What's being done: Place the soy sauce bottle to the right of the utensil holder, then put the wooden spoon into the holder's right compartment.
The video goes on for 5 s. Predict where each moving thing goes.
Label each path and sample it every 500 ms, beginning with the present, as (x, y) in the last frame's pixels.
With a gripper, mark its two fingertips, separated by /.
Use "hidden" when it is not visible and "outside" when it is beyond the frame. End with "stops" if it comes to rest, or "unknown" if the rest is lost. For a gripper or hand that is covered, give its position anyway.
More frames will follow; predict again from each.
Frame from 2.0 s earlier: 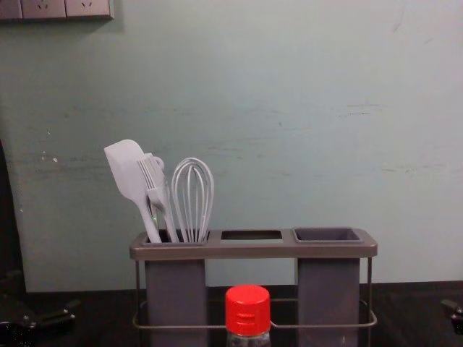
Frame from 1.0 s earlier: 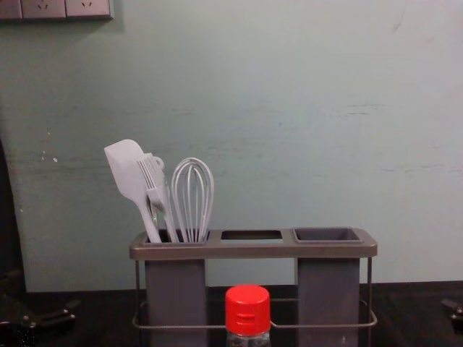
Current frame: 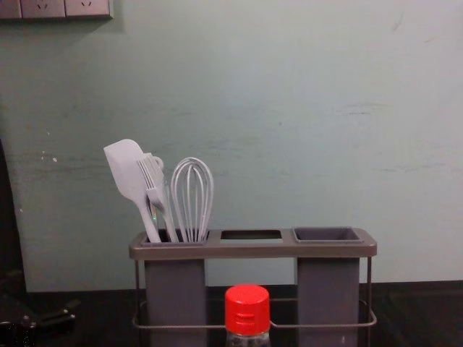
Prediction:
soy sauce bottle with red cap: (248, 320) (248, 320) (248, 320) (248, 320) (248, 320) (248, 320) (248, 320) (267, 310) (366, 297) (452, 297) (444, 296)
robot's right gripper: outside (414, 328)/(437, 278) (292, 341)/(319, 286) outside/(274, 295) outside/(256, 297) (223, 342)/(253, 299) (233, 328)/(247, 308) (242, 308)/(256, 288) (375, 256)/(384, 241) outside (443, 244)/(454, 234)

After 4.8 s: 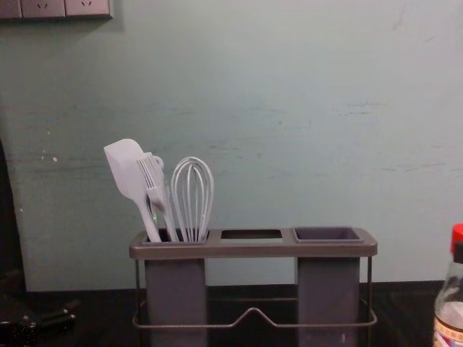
soy sauce bottle with red cap: (454, 298) (429, 292) (417, 292) stops
robot's right gripper: (459, 251)/outside (422, 239)/(433, 231) (409, 242)/(420, 233) (406, 243)/(422, 231) (401, 248)/(430, 227) (423, 210)/(457, 182) (426, 205)/(459, 157) outside/(382, 293) outside outside outside

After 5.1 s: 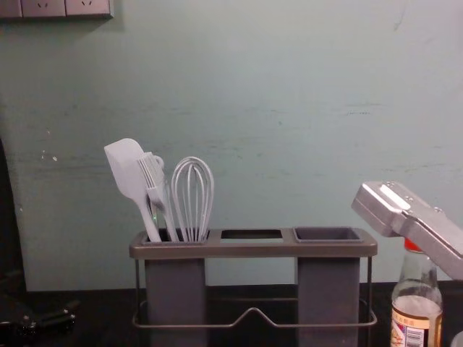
wooden spoon: hidden hidden hidden hidden hidden hidden (348, 304) (353, 236) (357, 167) (348, 122) (332, 119)
robot's right gripper: outside outside outside outside outside outside (311, 301)/(359, 279) (339, 166)/(377, 145) (341, 71)/(377, 60) (299, 49)/(338, 38) (287, 43)/(326, 33)

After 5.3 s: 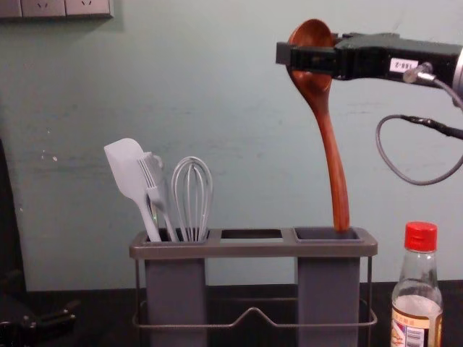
wooden spoon: (323, 117) (314, 143) (320, 192) (323, 237) (316, 240) (309, 242) stops
robot's right gripper: (280, 55)/(318, 44) (272, 84)/(309, 71) (280, 140)/(315, 124) (290, 179)/(324, 162) (292, 185)/(326, 168) (290, 186)/(330, 166) (293, 160)/(337, 139) (364, 121)/(418, 105) outside outside outside

